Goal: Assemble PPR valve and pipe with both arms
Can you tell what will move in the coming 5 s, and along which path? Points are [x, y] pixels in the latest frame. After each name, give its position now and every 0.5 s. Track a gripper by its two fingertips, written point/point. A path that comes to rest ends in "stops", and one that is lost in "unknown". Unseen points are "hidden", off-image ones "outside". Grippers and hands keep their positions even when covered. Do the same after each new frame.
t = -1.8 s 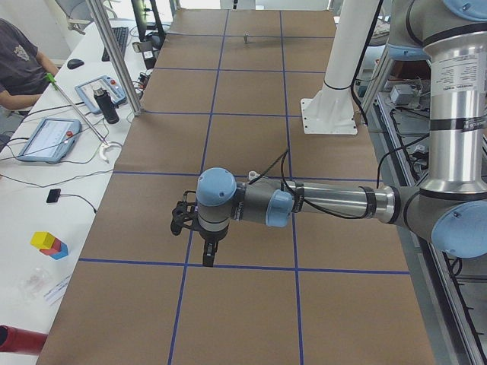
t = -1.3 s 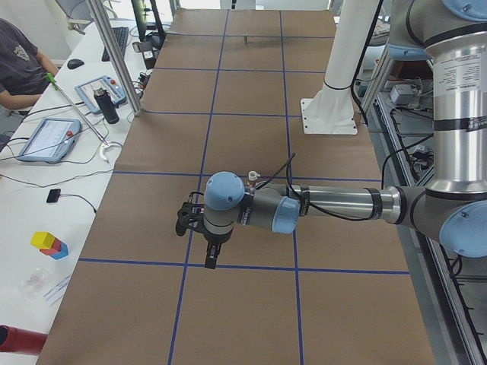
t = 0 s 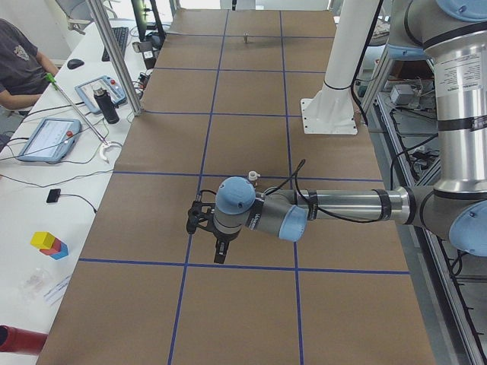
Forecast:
white and brass PPR valve: [253, 180] [253, 180] [253, 180] [253, 180] [253, 180] [253, 180] [253, 180] [252, 176] [250, 160] [248, 143] [244, 124]
robot's left gripper: [219, 257]/[225, 230] [221, 256]/[227, 229] [222, 254]/[226, 228] [225, 220]/[226, 197] [238, 191]/[237, 172] [250, 180]/[248, 163] [255, 181]/[254, 165] [255, 181]/[254, 168] [254, 179]/[253, 171] [255, 169]/[254, 163] [247, 119]/[246, 113]
robot's right gripper: [233, 9]/[233, 3] [235, 14]/[234, 7] [237, 18]/[235, 12] stops

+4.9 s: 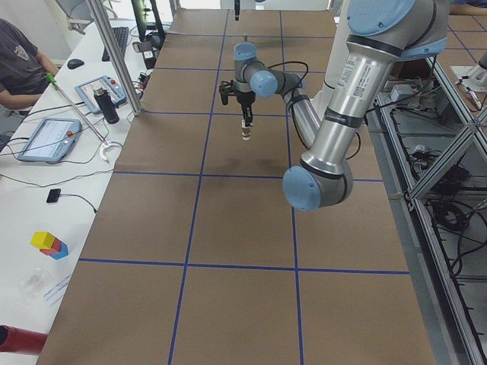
white and brass PPR valve: [246, 130] [234, 100] [229, 99] [225, 102] [222, 104] stops
robot's left gripper: [248, 127]/[246, 121] [238, 95]/[237, 90] [226, 94]/[225, 89] [224, 98]/[224, 94] [224, 100]/[223, 96] [223, 101]/[223, 97] [224, 102]/[223, 98] [224, 102]/[224, 98] [225, 103]/[224, 99] [226, 103]/[225, 97] [226, 101]/[225, 94]

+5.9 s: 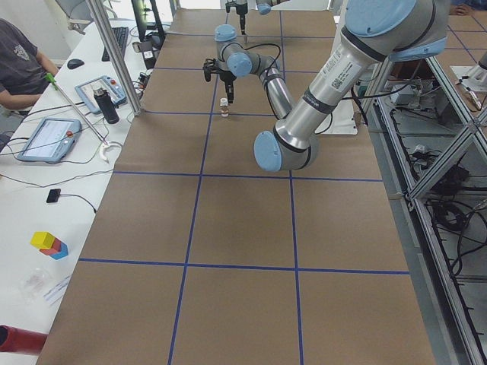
small metal pipe fitting: [246, 38] [246, 38] [246, 38] [246, 38] hidden hidden [217, 57] hidden hidden hidden hidden
robot's left gripper: [231, 104]/[230, 95] [231, 103]/[230, 95] [231, 104]/[230, 96] [231, 105]/[230, 97] [232, 107]/[231, 98] [233, 121]/[233, 112] [226, 144]/[228, 134] [223, 160]/[226, 149] [222, 169]/[226, 157] stops
robot's right gripper: [243, 33]/[243, 27] [246, 37]/[246, 31] [246, 37]/[246, 34] [246, 37]/[246, 35] [239, 37]/[239, 35] [224, 50]/[225, 48] [218, 66]/[220, 64] [218, 85]/[221, 83] [221, 92]/[224, 89] stops

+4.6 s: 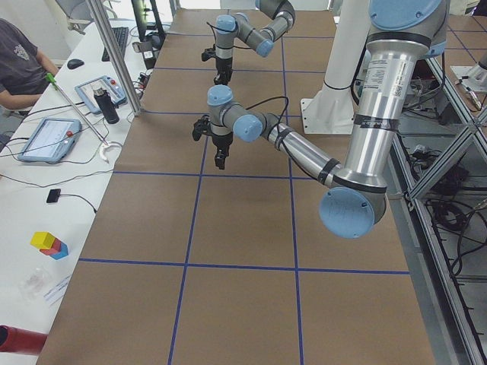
robot's right gripper: [222, 94]/[224, 91] [222, 95]/[225, 92] [223, 95]/[225, 92] [223, 96]/[226, 93] [223, 96]/[226, 93] [223, 96]/[226, 93] [223, 96]/[226, 94] [223, 97]/[226, 94] [222, 97]/[226, 93] [221, 97]/[226, 93] [221, 87]/[230, 80]

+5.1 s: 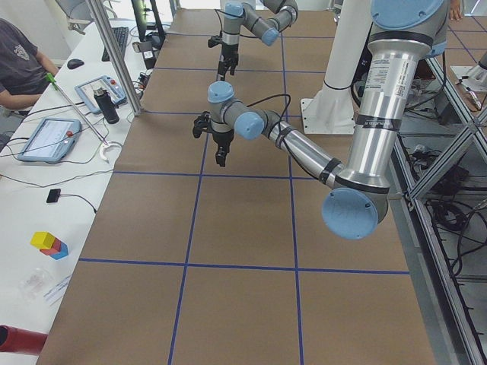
robot's left gripper: [223, 166]/[227, 153] [219, 171]/[224, 157] [216, 197]/[223, 180] [209, 229]/[219, 205] [210, 236]/[219, 211] [213, 237]/[220, 212] [213, 236]/[219, 210] [213, 235]/[219, 210] [213, 235]/[218, 210] [212, 232]/[217, 207] [209, 229]/[216, 204]
robot's right gripper: [222, 84]/[231, 78] [230, 58]/[236, 52] [232, 33]/[235, 27] [232, 17]/[233, 12] [231, 12]/[232, 6] stops

